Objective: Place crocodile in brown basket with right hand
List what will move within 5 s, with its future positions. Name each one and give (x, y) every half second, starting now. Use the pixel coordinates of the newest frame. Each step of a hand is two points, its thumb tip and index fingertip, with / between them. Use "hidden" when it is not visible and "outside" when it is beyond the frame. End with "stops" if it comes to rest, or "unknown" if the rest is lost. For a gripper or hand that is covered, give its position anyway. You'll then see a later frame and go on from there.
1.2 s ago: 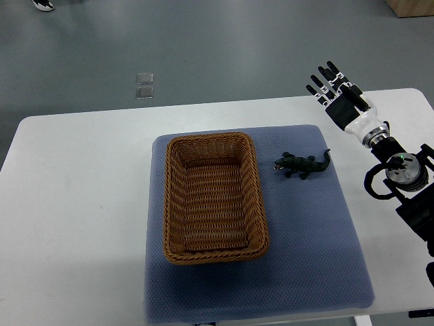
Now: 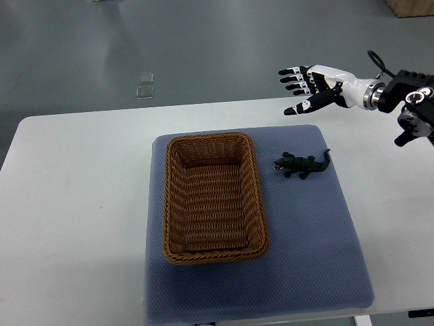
dark green toy crocodile: (302, 164) (302, 164) (302, 164) (302, 164) (302, 164) (302, 164) (302, 163) (301, 162) (309, 135) (282, 116) (244, 121)
black and white robot hand: (285, 112)/(280, 72) (310, 124)/(294, 84) (309, 157)/(292, 123) (304, 165)/(284, 132) (302, 172)/(282, 142) (298, 175)/(280, 148) (298, 173)/(282, 150) (297, 171)/(284, 153) (305, 146)/(291, 128) (280, 127)/(263, 110) (245, 131)/(225, 114)

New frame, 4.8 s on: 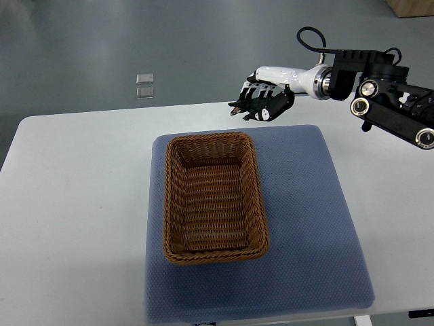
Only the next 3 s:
dark green toy crocodile: (260, 107) (221, 143) (200, 170) (199, 182) (206, 188) stops
black and white robot hand: (259, 117)/(240, 100) (223, 152)/(203, 136) (201, 181)/(181, 162) (201, 194)/(175, 167) (207, 199)/(174, 160) (241, 105)/(225, 59) (290, 53)/(283, 14)

